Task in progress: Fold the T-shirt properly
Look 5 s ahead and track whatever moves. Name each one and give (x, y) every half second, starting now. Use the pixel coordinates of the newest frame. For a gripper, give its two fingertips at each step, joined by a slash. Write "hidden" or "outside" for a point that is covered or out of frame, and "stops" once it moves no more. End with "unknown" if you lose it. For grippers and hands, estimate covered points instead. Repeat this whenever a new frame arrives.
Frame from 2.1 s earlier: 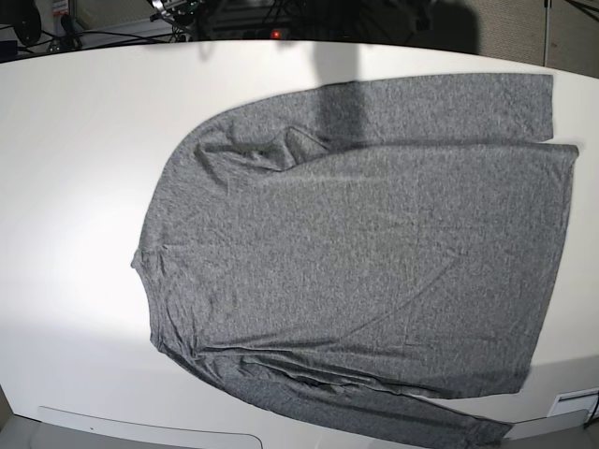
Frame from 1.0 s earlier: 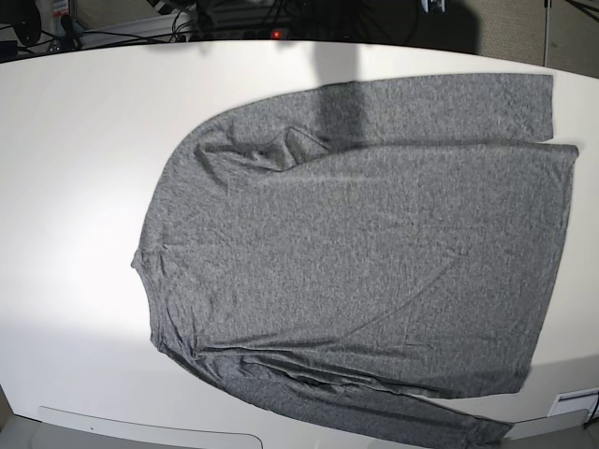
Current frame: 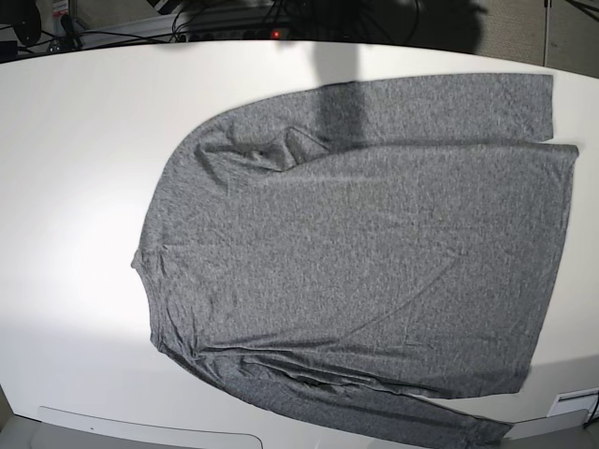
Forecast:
robot's left gripper: outside (508, 56)/(490, 42) (504, 85)/(494, 66) (517, 89)/(508, 70) (512, 84)/(503, 66) (495, 84)/(487, 65) (499, 89)/(491, 72) (487, 76)/(487, 75) stops
robot's right gripper: outside outside/(178, 2) (185, 56)/(173, 73) (184, 66)/(172, 83) (182, 67)/(169, 84) (180, 66)/(168, 83) (179, 66)/(167, 83) (178, 62)/(157, 100) (217, 81)/(208, 118) (223, 95)/(220, 131) (223, 101)/(221, 114)

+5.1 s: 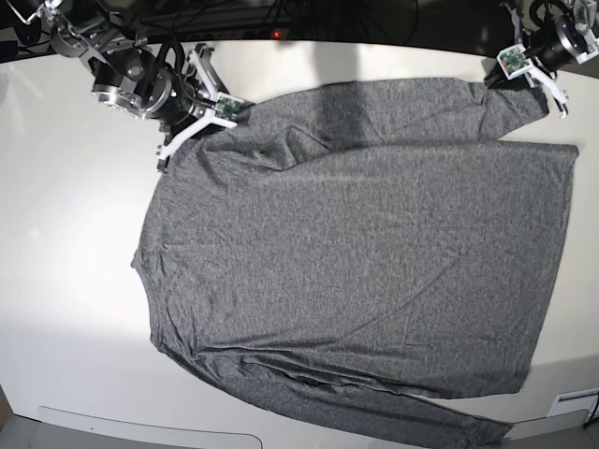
grey long-sleeved T-shirt: (357, 252) (357, 263) (357, 274) (357, 284) (359, 286) stops
robot's left gripper: (484, 75)/(483, 74) (482, 78)/(482, 78) (514, 150)/(513, 149) (540, 194)/(540, 193) (541, 212)/(536, 207) (554, 215)/(539, 201) (551, 151)/(542, 133) (543, 153)/(534, 137) (536, 138)/(536, 138) stops
robot's right gripper: (222, 104)/(222, 108) (227, 118)/(227, 119) (223, 172)/(222, 173) (234, 220)/(233, 221) (241, 222)/(236, 229) (249, 218)/(236, 236) (247, 222)/(234, 241) (246, 220)/(233, 238) (234, 213)/(221, 232) (214, 172)/(206, 204) (226, 188)/(221, 217)

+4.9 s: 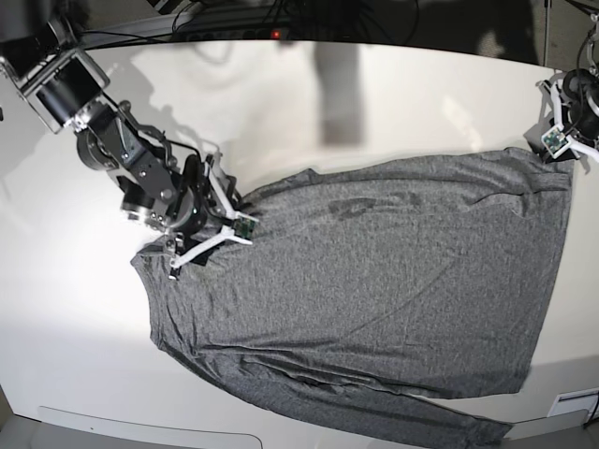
grey long-sleeved T-shirt: (360, 287) (360, 287) (352, 275) (352, 299) (357, 311) (357, 311) (357, 311) (357, 311) (356, 308) (352, 296) (349, 283)
robot's left gripper: (533, 138)/(533, 137) (532, 140)/(532, 139) (530, 140)/(529, 140) (566, 203)/(565, 202) (567, 255)/(567, 255) (546, 258)/(545, 258) (557, 261)/(540, 253) (547, 263)/(547, 263) (533, 251)/(533, 251) (517, 220)/(517, 220) (524, 189)/(524, 189)
robot's right gripper: (227, 185)/(222, 216) (220, 196)/(220, 198) (194, 180)/(193, 182) (192, 215)/(191, 216) (200, 260)/(199, 262) (209, 265)/(208, 266) (208, 286)/(193, 303) (219, 285)/(218, 286) (216, 255)/(216, 255) (214, 240)/(214, 241) (210, 181)/(209, 182)

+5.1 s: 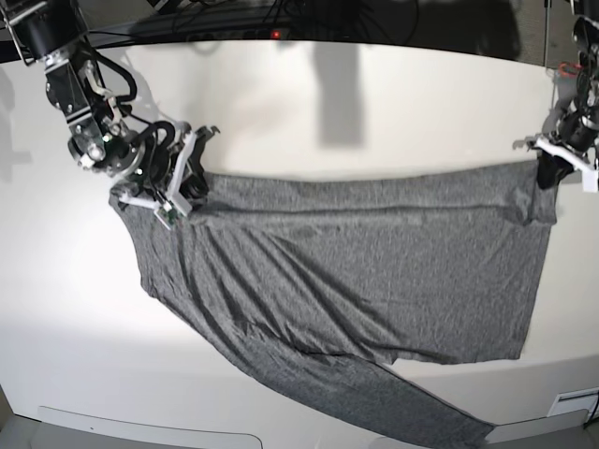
grey long-sleeved T-shirt: (348, 281) (338, 236) (329, 200) (329, 196) (329, 192) stops
robot's left gripper: (527, 177)/(527, 177) (531, 113)/(531, 113) (525, 85)/(525, 85) (551, 94)/(551, 94) (590, 189)/(574, 185) (563, 255)/(551, 253) (526, 271)/(514, 268) (505, 272)/(505, 272) stops
robot's right gripper: (208, 168)/(207, 169) (182, 104)/(181, 104) (178, 81)/(178, 81) (183, 71)/(182, 71) (148, 115)/(124, 132) (153, 162)/(127, 176) (148, 190)/(122, 204) (147, 186)/(121, 200) (148, 239)/(122, 250) (195, 311)/(173, 319) (214, 295)/(194, 303)

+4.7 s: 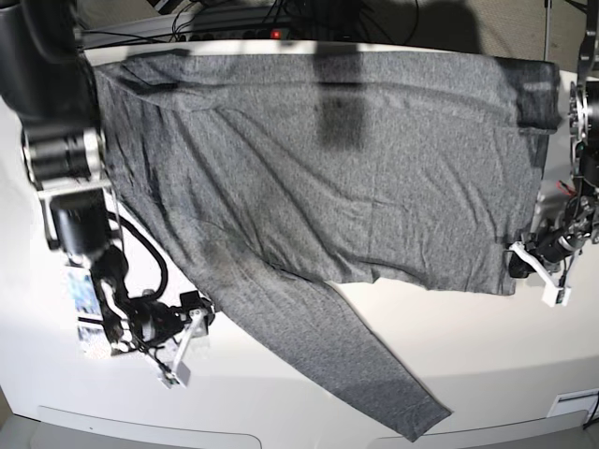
grey long-sleeved T-shirt: (328, 191) (328, 191) (330, 191) (331, 193) (331, 191) (323, 186) (314, 173) (309, 165) stops
robot's left gripper: (506, 274)/(505, 274) (506, 274)/(505, 274) (506, 276)/(505, 276) (519, 279)/(518, 279) (531, 263)/(531, 263) (539, 255)/(538, 254) (567, 226)/(567, 226) (551, 160)/(551, 160) (532, 139)/(532, 139) (576, 173)/(554, 167) (563, 175)/(541, 170)
robot's right gripper: (212, 322)/(190, 329) (214, 289)/(193, 297) (208, 289)/(207, 290) (217, 319)/(216, 319) (213, 287)/(212, 288) (168, 263)/(167, 264) (138, 212)/(136, 213) (125, 155)/(123, 156) (133, 149)/(117, 157) (146, 212)/(117, 227) (195, 277)/(170, 286)

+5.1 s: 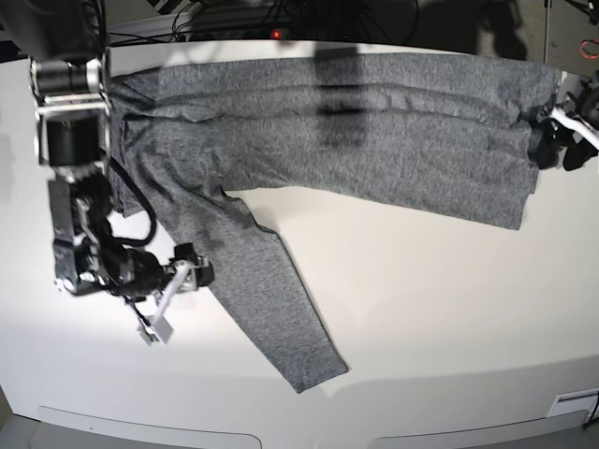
grey long-sleeved T-shirt: (308, 163) (308, 163) (307, 163) (308, 162) (312, 153) (316, 143) (318, 139) stops
robot's left gripper: (554, 170)/(532, 165) (544, 165)/(521, 159) (545, 167)/(522, 162) (545, 167)/(522, 162) (545, 167)/(522, 162) (545, 167)/(522, 161) (545, 167)/(522, 161) (545, 166)/(522, 161) (503, 204)/(477, 188) (344, 225)/(317, 201) (306, 231)/(283, 212)
robot's right gripper: (212, 287)/(187, 296) (227, 289)/(201, 298) (221, 284)/(210, 288) (213, 289)/(212, 290) (265, 256)/(264, 257) (305, 187)/(304, 188) (368, 132)/(368, 134) (396, 107)/(379, 141) (277, 180)/(250, 204) (146, 161)/(117, 172) (129, 146)/(101, 156)

